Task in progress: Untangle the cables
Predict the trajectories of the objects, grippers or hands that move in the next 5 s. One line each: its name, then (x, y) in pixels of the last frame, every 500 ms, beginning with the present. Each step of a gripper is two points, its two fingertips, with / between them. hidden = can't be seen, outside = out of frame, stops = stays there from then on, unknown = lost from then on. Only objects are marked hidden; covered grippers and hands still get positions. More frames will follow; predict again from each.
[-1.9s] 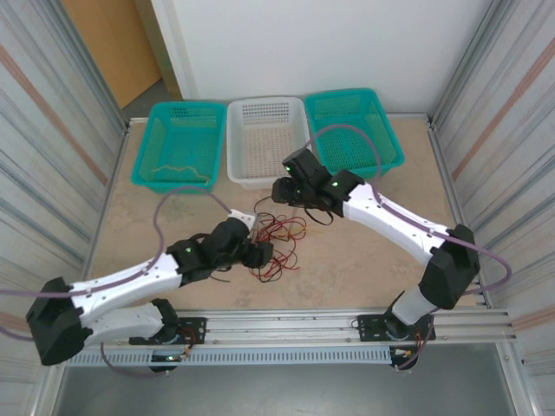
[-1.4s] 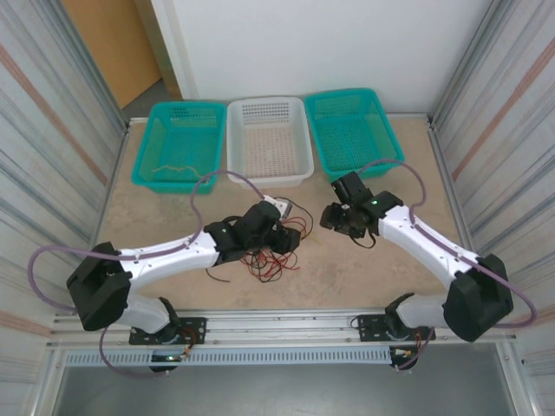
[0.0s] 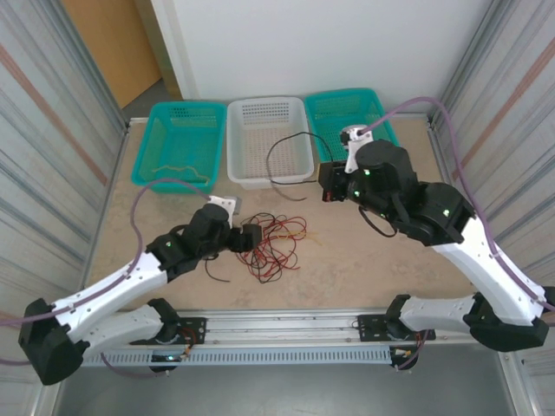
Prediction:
short black cable: (293, 163) (354, 132) (347, 147) (341, 157) hidden (342, 157) stops
robot's left gripper: (238, 228)/(260, 231) (234, 231)/(255, 233) (219, 236)/(241, 238) (210, 247)/(233, 247) (211, 245)/(234, 245) (217, 238)/(238, 239) (219, 238)/(239, 239) (222, 237)/(242, 239) stops
robot's right gripper: (323, 166)/(323, 166) (378, 124)/(378, 124) (347, 150)/(348, 151) (323, 163)/(323, 163) (323, 165)/(347, 165) (321, 218)/(335, 220) (310, 229)/(320, 232) (309, 228)/(316, 232) (307, 233)/(309, 233) (303, 224)/(313, 226) (296, 234)/(307, 232)

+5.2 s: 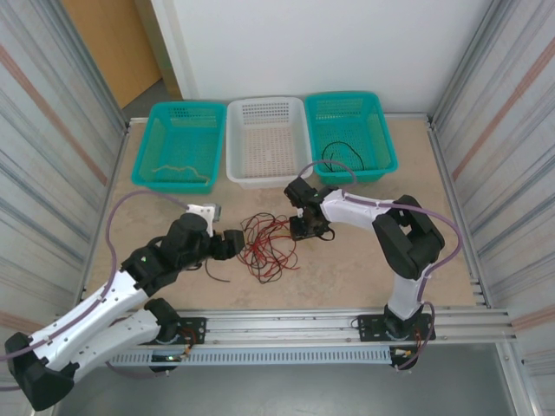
yellow cable: (287, 234) (287, 235) (288, 235) (288, 235) (287, 232) (287, 230) (290, 231) (298, 239) (307, 246) (315, 240) (316, 218)
short red cable: (282, 234) (282, 235) (282, 235) (282, 235) (281, 234) (280, 232) (284, 232) (294, 235) (303, 238) (311, 240) (311, 240)
long black cable: (257, 250) (257, 250) (257, 250) (257, 250) (257, 250) (257, 250) (260, 249) (265, 249) stops
tangle of red cables: (272, 248) (272, 248) (272, 248) (272, 248) (273, 247) (273, 247) (276, 247) (282, 248) (288, 250) stops
robot's left gripper: (224, 235)/(243, 236) (223, 235)/(243, 236) (222, 236)/(242, 237) (222, 236)/(242, 237) (223, 236)/(242, 236) (223, 235)/(242, 236) (244, 225)/(259, 227) (284, 255)/(293, 259) (297, 249)/(302, 251) (295, 240)/(306, 241) (307, 244)/(312, 253)
robot's right gripper: (298, 236)/(307, 233) (299, 238)/(306, 236) (303, 240)/(311, 239) (303, 242)/(312, 241) (299, 244)/(308, 243) (302, 245)/(302, 245) (295, 222)/(295, 222) (294, 231)/(294, 231) (319, 255)/(319, 255) (326, 272)/(326, 272) (321, 234)/(321, 234)

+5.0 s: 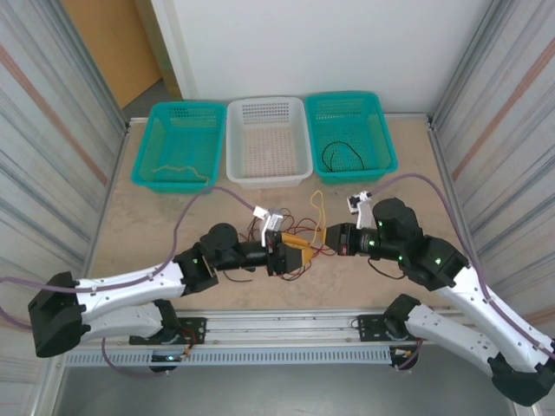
yellow cable: (316, 218) (308, 213) (302, 211) (299, 209) (286, 208) (250, 177) (192, 114) (195, 156) stops
robot's left gripper: (307, 244)/(312, 253) (301, 239)/(310, 251) (286, 235)/(296, 248) (295, 244)/(295, 245) (253, 236)/(253, 237) (231, 225)/(232, 225) (186, 151)/(187, 151) (178, 155)/(197, 144) (236, 219)/(256, 224) (222, 238)/(240, 240) (225, 240)/(244, 242)
robot's right gripper: (321, 234)/(321, 234) (312, 226)/(312, 226) (308, 225)/(308, 225) (304, 224)/(304, 224) (331, 211)/(331, 211) (330, 210)/(349, 215) (318, 223)/(338, 225) (321, 227)/(343, 229) (292, 235)/(316, 233) (302, 226)/(321, 226) (331, 232)/(345, 235)

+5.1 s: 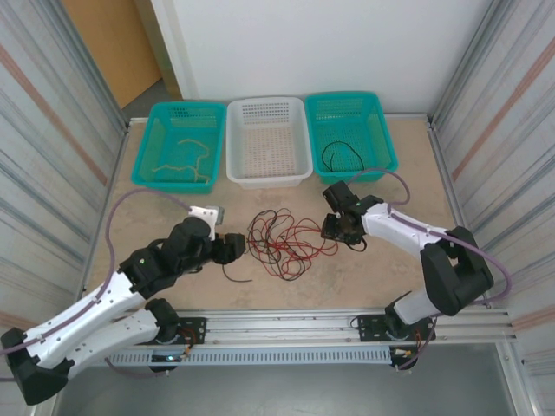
short red cable: (311, 240) (306, 235) (287, 206) (282, 176) (284, 172) (277, 151) (271, 130) (270, 134) (272, 146) stops
robot's left gripper: (226, 237)/(244, 239) (225, 231)/(245, 235) (239, 195)/(265, 210) (268, 195)/(285, 212) (278, 209)/(279, 210) (249, 159)/(250, 159) (262, 113)/(263, 113) (249, 137)/(270, 131) (208, 181)/(228, 181) (201, 237)/(216, 237) (215, 250)/(228, 249)
robot's right gripper: (328, 234)/(341, 237) (315, 232)/(315, 232) (302, 199)/(302, 199) (308, 181)/(308, 181) (316, 182)/(316, 182) (336, 196)/(359, 199) (340, 218)/(359, 223) (330, 225)/(351, 228) (270, 245)/(294, 238) (267, 249)/(281, 244) (278, 240)/(279, 240)

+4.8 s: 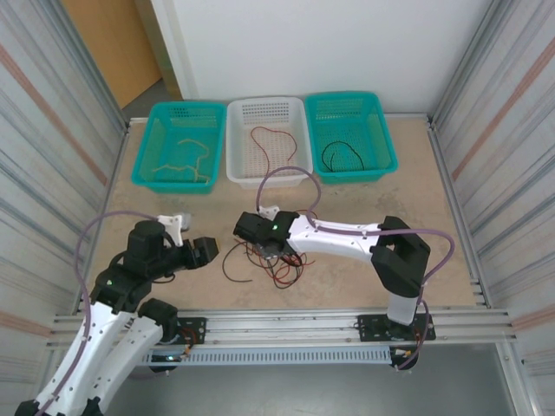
long black cable: (265, 252) (263, 249) (269, 240) (276, 231) (283, 225) (287, 229) (281, 222) (267, 205) (253, 188) (284, 222) (294, 199)
tangle of red cables: (280, 246) (281, 245) (285, 238) (290, 229) (297, 235) (303, 242) (302, 244) (299, 246) (297, 249) (299, 243) (306, 238)
robot's left gripper: (207, 247)/(220, 245) (231, 250)/(244, 251) (255, 240)/(270, 245) (262, 242)/(278, 248) (265, 236)/(284, 244) (297, 202)/(311, 217) (303, 191)/(304, 192) (266, 148)/(267, 149) (260, 147)/(261, 147) (243, 200)/(260, 200) (275, 225)/(292, 228)
robot's right gripper: (274, 244)/(280, 242) (283, 231)/(283, 231) (297, 203)/(297, 202) (307, 166)/(307, 166) (318, 139)/(318, 139) (311, 144)/(311, 144) (313, 154)/(327, 152) (266, 218)/(289, 206) (267, 198)/(267, 198) (283, 172)/(283, 172) (295, 124)/(295, 123)

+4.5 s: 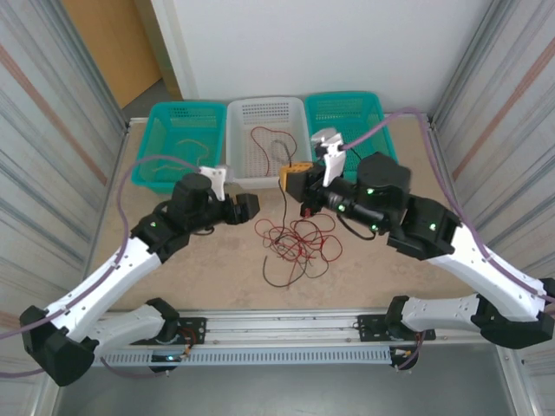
long black cable: (284, 222) (294, 199) (304, 176) (319, 156) (341, 149) (362, 142) (347, 157) (351, 155) (336, 170) (320, 161) (289, 206)
tangle of red cables: (299, 243) (306, 238) (312, 234) (312, 225) (313, 222) (315, 220) (329, 230) (335, 243) (332, 247) (316, 236) (293, 236)
robot's left gripper: (243, 201)/(260, 201) (276, 225)/(293, 229) (293, 228)/(313, 238) (279, 233)/(302, 241) (292, 231)/(308, 234) (262, 244)/(276, 242) (295, 207)/(320, 225) (334, 215)/(348, 232) (348, 194)/(349, 194) (321, 153)/(323, 154) (309, 147)/(310, 148)
robot's right gripper: (283, 170)/(283, 170) (295, 123)/(295, 123) (303, 97)/(303, 97) (338, 73)/(338, 73) (350, 70)/(350, 69) (410, 56)/(410, 56) (363, 74)/(363, 74) (364, 57)/(364, 57) (347, 85)/(347, 85) (316, 151)/(334, 149) (306, 172)/(331, 167)

